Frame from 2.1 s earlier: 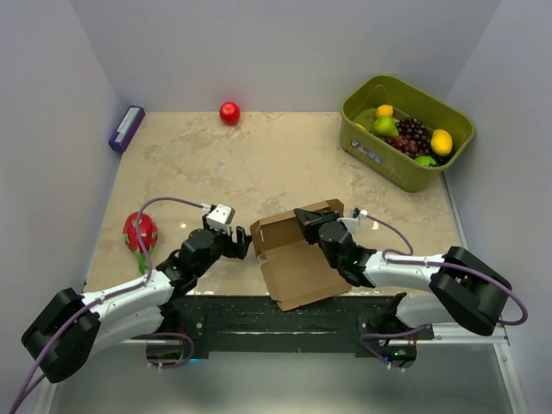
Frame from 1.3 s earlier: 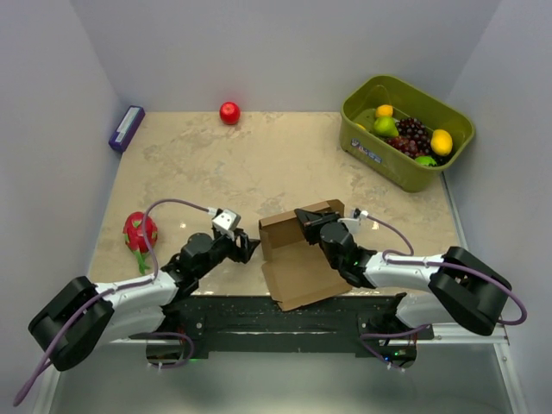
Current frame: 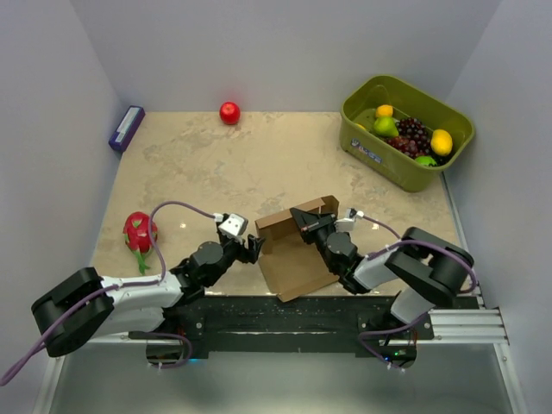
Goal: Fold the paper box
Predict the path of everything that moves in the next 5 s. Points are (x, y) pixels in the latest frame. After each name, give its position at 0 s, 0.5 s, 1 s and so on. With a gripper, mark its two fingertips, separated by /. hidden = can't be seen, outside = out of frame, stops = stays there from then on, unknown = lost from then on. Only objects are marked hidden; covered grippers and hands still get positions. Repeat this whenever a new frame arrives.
brown cardboard box: (298, 248) (298, 247) (298, 247) (294, 249) (288, 250) (280, 246) (278, 239) (275, 238) (271, 236) stops
robot's left gripper: (246, 226)/(264, 236) (243, 226)/(263, 235) (244, 225)/(262, 232) (251, 224)/(258, 227) (254, 218)/(255, 218) (249, 215)/(250, 216) (247, 203)/(248, 203) (247, 207)/(248, 207) (244, 205)/(245, 205) (241, 202)/(242, 202) (238, 206)/(239, 206)
robot's right gripper: (291, 209)/(291, 209) (289, 209)/(289, 209) (290, 209)/(290, 209) (289, 210)/(289, 210) (289, 199)/(295, 207) (307, 194)/(326, 197) (321, 229)/(345, 228) (319, 231)/(333, 229) (327, 225)/(327, 225) (323, 225)/(323, 225) (313, 221)/(336, 221)

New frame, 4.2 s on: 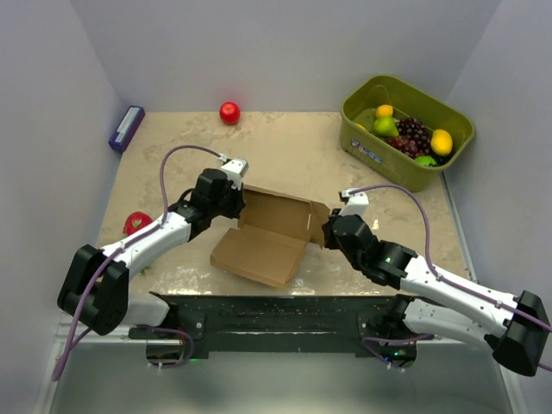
brown cardboard box: (270, 235) (269, 235) (268, 237) (267, 239) (266, 241) (265, 241) (265, 239) (265, 233) (266, 225) (264, 219) (260, 225)
robot's left gripper: (241, 203)/(242, 204) (240, 203)/(241, 203) (237, 205)/(238, 205) (239, 203)/(240, 203) (238, 205)/(239, 205) (236, 206)/(237, 206) (235, 204)/(236, 205) (232, 200)/(234, 201) (231, 195)/(232, 196) (226, 190)/(227, 190) (226, 194)/(227, 194)
robot's right gripper: (325, 225)/(325, 225) (317, 226)/(325, 225) (303, 215)/(327, 215) (299, 202)/(318, 208) (296, 204)/(313, 211) (292, 205)/(307, 212) (294, 202)/(303, 209) (295, 191)/(300, 196) (298, 179)/(298, 180) (294, 167)/(296, 174) (293, 177)/(305, 184)

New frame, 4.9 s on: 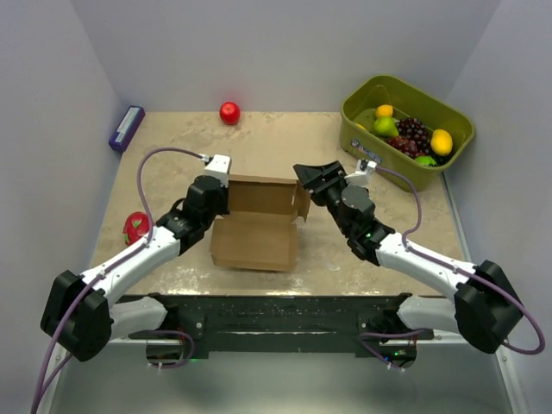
brown cardboard box: (260, 223) (263, 233) (266, 244) (267, 246) stops
robot's left gripper: (222, 192)/(224, 192) (233, 214)/(234, 214) (231, 216)/(232, 216) stops
robot's right gripper: (295, 166)/(305, 177) (300, 209)/(304, 209) (306, 230)/(308, 230) (309, 232)/(310, 232) (299, 231)/(300, 231) (295, 238)/(295, 238) (294, 238)/(300, 238) (294, 253)/(295, 253) (301, 270)/(302, 270) (298, 268)/(308, 267) (312, 232)/(333, 233)

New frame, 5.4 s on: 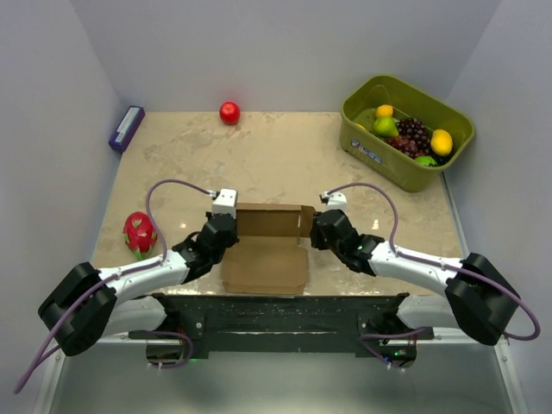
robot's left gripper: (231, 218)/(232, 218) (229, 217)/(230, 217) (227, 216)/(228, 216) (223, 214)/(240, 217) (220, 218)/(246, 223) (220, 211)/(248, 215) (210, 215)/(235, 215) (214, 216)/(232, 216) stops
robot's right gripper: (311, 232)/(317, 231) (300, 232)/(301, 232) (294, 233)/(294, 233) (296, 236)/(296, 236) (295, 235)/(295, 235) (295, 236)/(295, 236) (294, 235)/(294, 235) (293, 236)/(294, 235) (288, 241)/(313, 237) (312, 227)/(335, 226) (296, 227)/(317, 222)

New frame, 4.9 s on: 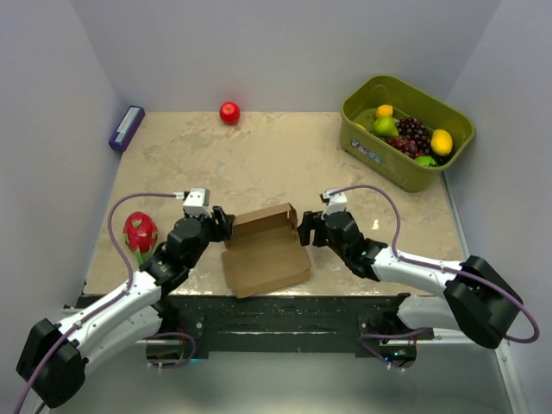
robot's left gripper: (217, 214)/(232, 215) (217, 213)/(233, 215) (217, 213)/(233, 215) (218, 213)/(232, 215) (218, 213)/(232, 214) (219, 207)/(244, 212) (245, 190)/(267, 208) (248, 195)/(265, 211) (258, 197)/(271, 211) (260, 204)/(268, 214) (261, 204)/(266, 210)
robot's right gripper: (298, 228)/(319, 224) (291, 224)/(310, 217) (289, 221)/(305, 213) (284, 219)/(297, 210) (279, 211)/(286, 205) (279, 209)/(285, 204) (280, 214)/(298, 202) (306, 212)/(323, 208) (317, 217)/(331, 216) (297, 209)/(309, 205) (285, 212)/(297, 206)

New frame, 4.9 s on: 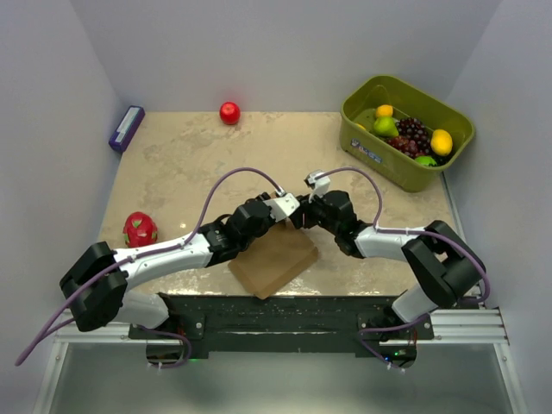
brown cardboard box: (270, 245) (272, 244) (273, 242) (273, 242) (274, 241) (280, 246) (288, 251) (293, 256) stops
robot's left gripper: (260, 204)/(266, 211) (264, 204)/(267, 209) (265, 204)/(267, 207) (265, 204)/(267, 207) (265, 202)/(273, 213) (254, 199)/(271, 221) (261, 212)/(267, 222) (266, 221)/(266, 222) (267, 223)/(268, 223) (268, 225)/(268, 226) (265, 227)/(265, 228)
robot's right gripper: (286, 212)/(298, 206) (281, 214)/(292, 207) (279, 208)/(289, 201) (278, 203)/(280, 201) (281, 202)/(283, 201) (295, 212)/(296, 211) (303, 221)/(305, 220) (307, 223)/(308, 222) (310, 221)/(311, 220) (307, 220)/(313, 218) (306, 230)/(312, 228)

